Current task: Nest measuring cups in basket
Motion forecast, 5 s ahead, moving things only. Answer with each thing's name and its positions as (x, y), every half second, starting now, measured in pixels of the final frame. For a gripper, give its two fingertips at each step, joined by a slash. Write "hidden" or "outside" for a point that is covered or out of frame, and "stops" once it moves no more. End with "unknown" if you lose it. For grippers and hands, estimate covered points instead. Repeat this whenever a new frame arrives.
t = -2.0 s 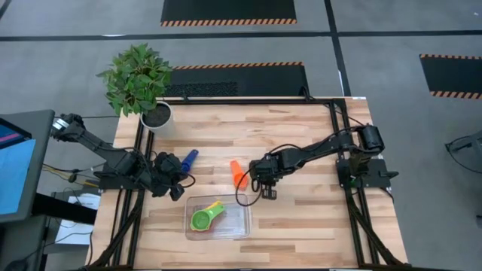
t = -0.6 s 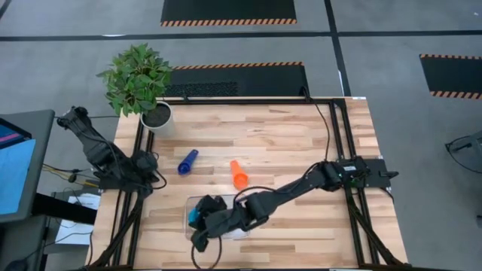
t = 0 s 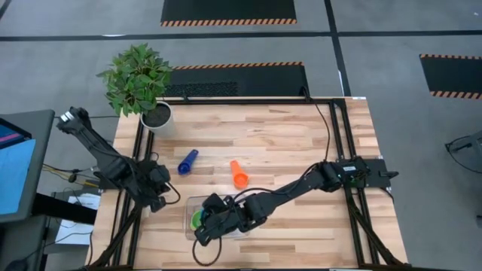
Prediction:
robot's left gripper: (169, 190)/(169, 190) (172, 197)/(172, 197) (176, 204)/(176, 204) (184, 211)/(184, 211) stops

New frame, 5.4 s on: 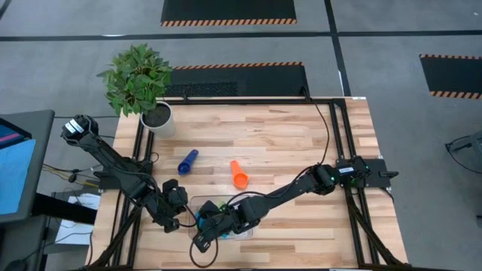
robot's left gripper: (186, 210)/(186, 210) (183, 210)/(183, 210) (183, 210)/(183, 210) (183, 210)/(183, 210) (183, 210)/(183, 210) (184, 210)/(184, 210) (184, 210)/(184, 210) (186, 212)/(186, 212) (183, 213)/(183, 213) (179, 213)/(179, 213) (174, 206)/(174, 206)
robot's right gripper: (198, 233)/(201, 229) (210, 237)/(211, 236) (214, 239)/(215, 239) (218, 232)/(218, 232) (222, 225)/(222, 225) (217, 227)/(218, 227) (219, 236)/(219, 236) (218, 229)/(218, 228) (216, 216)/(216, 216) (214, 207)/(214, 207) (220, 174)/(220, 174)

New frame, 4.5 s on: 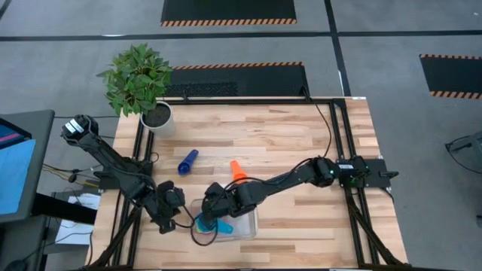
robot's left gripper: (179, 213)/(179, 213) (174, 206)/(174, 206) (181, 192)/(181, 192) (186, 182)/(186, 182) (198, 178)/(198, 178) (199, 178)/(199, 178) stops
robot's right gripper: (214, 207)/(214, 207) (220, 174)/(220, 174) (252, 145)/(252, 144) (268, 149)/(268, 149) (252, 167)/(252, 166) (246, 179)/(245, 177) (247, 186)/(244, 180) (246, 186)/(242, 178) (245, 186)/(241, 179) (243, 190)/(238, 183) (244, 190)/(240, 183)

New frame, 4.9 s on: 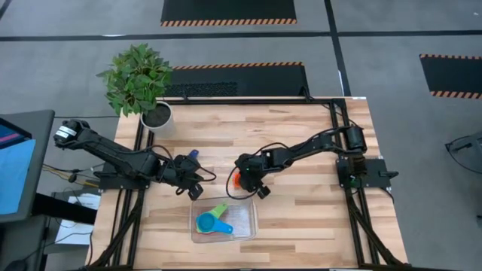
orange measuring cup: (241, 175) (242, 173) hidden (238, 175) (215, 209) (206, 222) hidden hidden hidden (213, 224) (213, 224)
robot's left gripper: (203, 179)/(203, 179) (203, 179)/(203, 179) (202, 179)/(202, 179) (183, 186)/(183, 186) (173, 191)/(173, 191) (174, 190)/(174, 190) (174, 190)/(174, 190) (174, 190)/(174, 190) (174, 190)/(174, 190) (160, 192)/(160, 192) (180, 178)/(181, 181)
robot's right gripper: (244, 190)/(240, 183) (244, 186)/(242, 181) (248, 164)/(248, 163) (232, 180)/(232, 179) (199, 212)/(199, 211) (197, 230)/(197, 229) (201, 230)/(202, 229) (201, 231)/(201, 227) (201, 234)/(202, 225) (206, 218)/(207, 211) (255, 167)/(257, 163)

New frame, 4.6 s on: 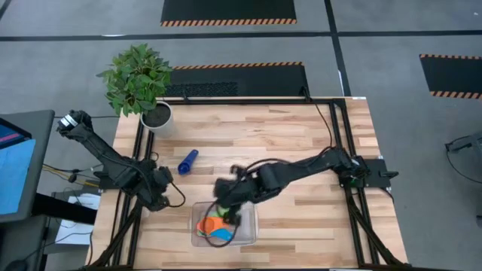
dark blue measuring cup: (188, 163) (188, 163) (188, 163) (188, 162) (189, 162) (201, 182) (214, 202) (226, 223) (218, 224) (217, 222) (216, 220)
robot's left gripper: (166, 186)/(166, 186) (181, 175)/(183, 179) (182, 172)/(185, 179) (184, 169)/(187, 176) (184, 171)/(186, 176) (202, 173)/(202, 173) (214, 208)/(214, 208) (212, 232)/(212, 232) (204, 231)/(204, 231) (205, 229)/(204, 233) (209, 216)/(208, 219)
robot's right gripper: (219, 204)/(220, 198) (262, 158)/(264, 154) (293, 146)/(296, 144) (289, 154)/(292, 153) (289, 154)/(291, 153) (285, 157)/(287, 155) stops

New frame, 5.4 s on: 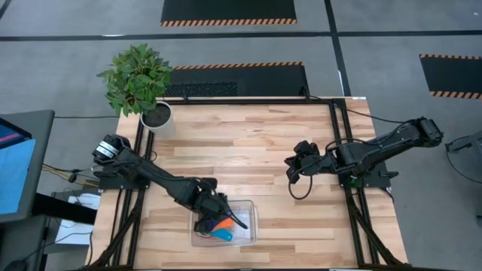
dark blue measuring cup: (216, 221) (219, 221) (221, 221) (222, 221) (223, 221) (223, 222) (223, 222) (223, 222) (222, 223) (224, 221) (227, 218)
robot's left gripper: (212, 209)/(212, 209) (214, 210)/(214, 210) (213, 207)/(213, 207) (208, 219)/(208, 219) (206, 231)/(206, 231) (205, 232)/(205, 232) (210, 230)/(210, 230) (213, 223)/(213, 223) (210, 227)/(210, 227) (213, 225)/(213, 225) (216, 219)/(216, 219)

